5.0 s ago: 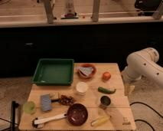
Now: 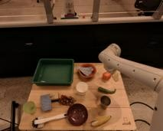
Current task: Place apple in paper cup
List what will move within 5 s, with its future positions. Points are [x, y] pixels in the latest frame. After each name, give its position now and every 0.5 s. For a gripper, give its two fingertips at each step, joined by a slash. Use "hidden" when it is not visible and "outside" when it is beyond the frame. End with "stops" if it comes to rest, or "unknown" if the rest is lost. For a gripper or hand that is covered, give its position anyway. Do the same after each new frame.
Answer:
robot's right gripper: [116, 81]/[106, 69] [117, 79]/[105, 68] [117, 78]/[105, 68] [117, 77]/[105, 68] [117, 77]/[104, 68] [117, 77]/[104, 68] [117, 76]/[104, 69] [117, 76]/[103, 69] [117, 76]/[103, 70] stops

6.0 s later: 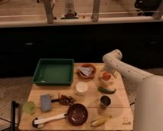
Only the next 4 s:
robot's right gripper: [116, 79]/[102, 73] [113, 79]/[103, 75] [108, 77]/[106, 76] [108, 75]/[107, 75] [108, 74]/[107, 74] [105, 75]/[103, 74] [104, 75]/[102, 75] stops

